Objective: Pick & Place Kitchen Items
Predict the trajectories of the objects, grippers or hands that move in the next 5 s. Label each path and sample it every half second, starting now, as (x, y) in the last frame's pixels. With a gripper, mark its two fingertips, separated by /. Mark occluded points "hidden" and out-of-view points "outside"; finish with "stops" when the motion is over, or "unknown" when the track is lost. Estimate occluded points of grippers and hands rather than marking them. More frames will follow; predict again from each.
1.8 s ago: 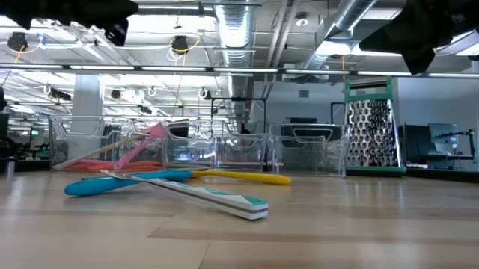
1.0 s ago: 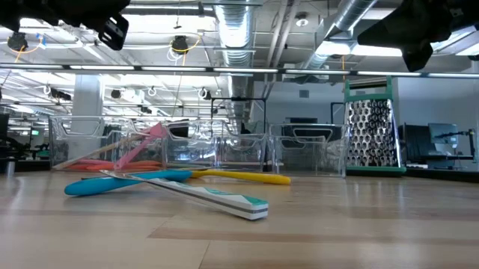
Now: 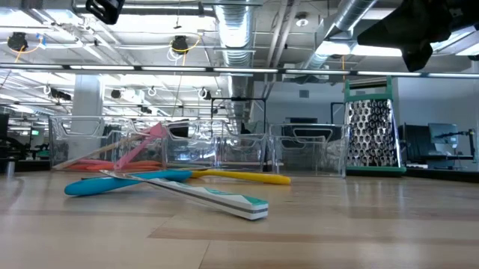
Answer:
knife with white and teal handle: (190, 194) (190, 194) (190, 194) (190, 194) (190, 194) (190, 194) (190, 194) (190, 194) (191, 194) (196, 192) (199, 189)
robot's left gripper: outside outside outside (211, 39)/(211, 39) (176, 109)/(176, 109) (183, 135)/(173, 134) (173, 164)/(139, 164) (177, 183)/(147, 184) (173, 188)/(147, 189) (170, 188)/(153, 189) (161, 194)/(159, 194)
robot's right gripper: (359, 40)/(359, 40) (357, 40)/(357, 40) (351, 45)/(351, 45) (352, 48)/(352, 48) (354, 51)/(354, 51) stops

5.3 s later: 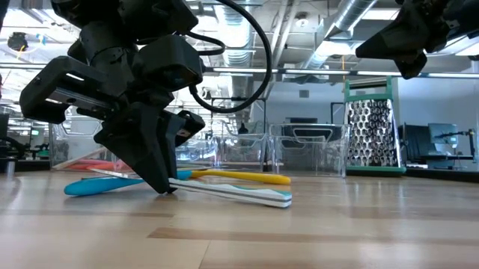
knife with white and teal handle: (196, 188) (202, 162) (208, 136) (214, 111) (213, 112) (212, 112) (213, 112) (214, 114) (215, 116) (229, 106) (285, 46)
robot's left gripper: (161, 194)/(160, 194) (157, 162)/(156, 162) (166, 132)/(166, 132) (185, 114)/(184, 114) (181, 115)/(181, 115) (181, 114)/(181, 114) (185, 112)/(185, 112) (191, 108)/(190, 108) (195, 106)/(193, 105) (201, 23)/(199, 18) (178, 14)/(178, 9)
robot's right gripper: (357, 53)/(356, 53) (356, 52)/(356, 52) (355, 34)/(355, 34) (295, 35)/(295, 35) (247, 77)/(249, 80) (237, 123)/(241, 124) (226, 114)/(229, 118) (229, 118)/(229, 119) (229, 118)/(230, 118) (234, 117)/(235, 118) (284, 57)/(284, 57)

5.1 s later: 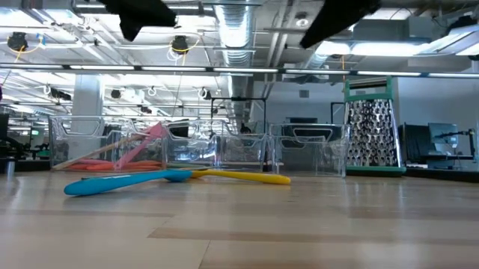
knife with white and teal handle: (299, 31) (332, 5) (320, 27) (309, 44) (297, 45) (289, 44) stops
robot's left gripper: (175, 23)/(175, 18) (180, 35)/(180, 30) (173, 29)/(173, 27) (227, 54)/(229, 43) (251, 54)/(260, 31) (257, 41)/(265, 17) (258, 40)/(265, 21) (266, 52)/(273, 35) (268, 53)/(276, 36) (268, 53)/(276, 36) (269, 49)/(272, 43)
robot's right gripper: (300, 46)/(301, 46) (329, 22)/(331, 22) (307, 70)/(310, 69) (295, 78)/(298, 78) (289, 78)/(292, 77) stops

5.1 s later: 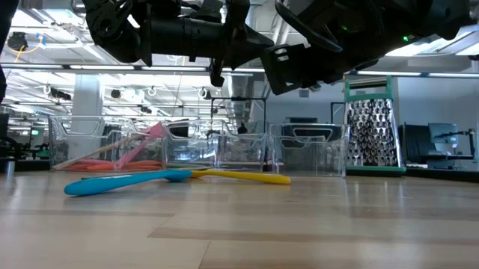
knife with white and teal handle: (287, 44) (279, 49) (256, 50) (229, 48) (225, 69) (222, 106) (213, 132) (208, 146) (211, 157) (213, 162) (213, 164)
robot's left gripper: (270, 48)/(272, 44) (274, 41)/(274, 41) (259, 36)/(259, 36) (224, 20)/(224, 20) (233, 59)/(233, 59) (232, 94)/(232, 94) (221, 132)/(221, 132) (223, 143)/(223, 143) (228, 161)/(228, 161) (233, 150)/(233, 150) (234, 140)/(236, 139)
robot's right gripper: (286, 78)/(289, 77) (285, 78)/(289, 77) (293, 69)/(306, 63) (356, 34)/(356, 34) (435, 5)/(435, 6) (445, 49)/(445, 49) (445, 54)/(445, 54) (441, 52)/(441, 52) (437, 52)/(437, 52) (437, 52)/(437, 52) (428, 44)/(428, 44)

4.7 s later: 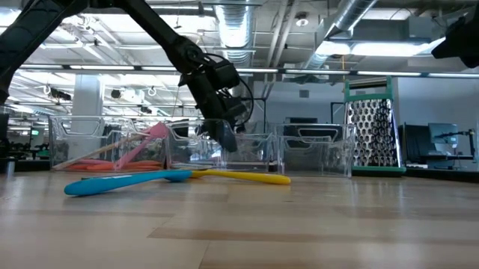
knife with white and teal handle: (213, 164) (213, 164) (213, 164) (213, 164) (213, 164) (210, 164) (192, 164) (181, 164) stops
clear plastic bin: (219, 146) (219, 146) (219, 146) (219, 146) (219, 146) (216, 146) (197, 145) (185, 145) stops
robot's left gripper: (233, 149)/(235, 148) (235, 114)/(235, 114) (180, 87)/(180, 87) (173, 96)/(173, 96) (181, 116)/(181, 116) (181, 126)/(181, 126) (184, 147)/(184, 147) (191, 134)/(191, 134) (195, 94)/(195, 94) (190, 73)/(190, 73) (190, 72)/(190, 72)
robot's right gripper: (438, 52)/(438, 52) (417, 38)/(417, 38) (348, 68)/(348, 68) (264, 77)/(264, 77) (241, 129)/(241, 129) (242, 148)/(242, 148) (247, 145)/(247, 145) (235, 141)/(235, 141) (232, 137)/(232, 137) (262, 105)/(262, 105) (288, 137)/(288, 137)

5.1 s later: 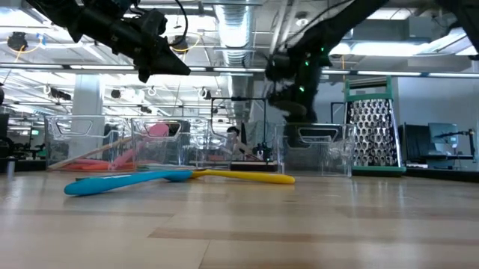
empty clear plastic bin: (315, 150) (289, 149) (270, 148) (261, 148) stops
robot's left gripper: (189, 72)/(190, 72) (188, 74)/(188, 74) (188, 76)/(188, 75) (188, 76)/(188, 76) (188, 76)/(188, 76) (185, 81)/(185, 81) (185, 79)/(185, 79) (174, 70)/(174, 70) (137, 63)/(136, 63) (110, 51)/(110, 51) (141, 82)/(141, 82)
robot's right gripper: (287, 145)/(287, 145) (259, 156)/(259, 156) (231, 146)/(231, 146) (248, 147)/(248, 147) (238, 142)/(238, 142) (251, 101)/(251, 101) (266, 91)/(266, 91) (248, 92)/(248, 92) (237, 115)/(237, 115) (200, 107)/(200, 107) (231, 95)/(231, 95)

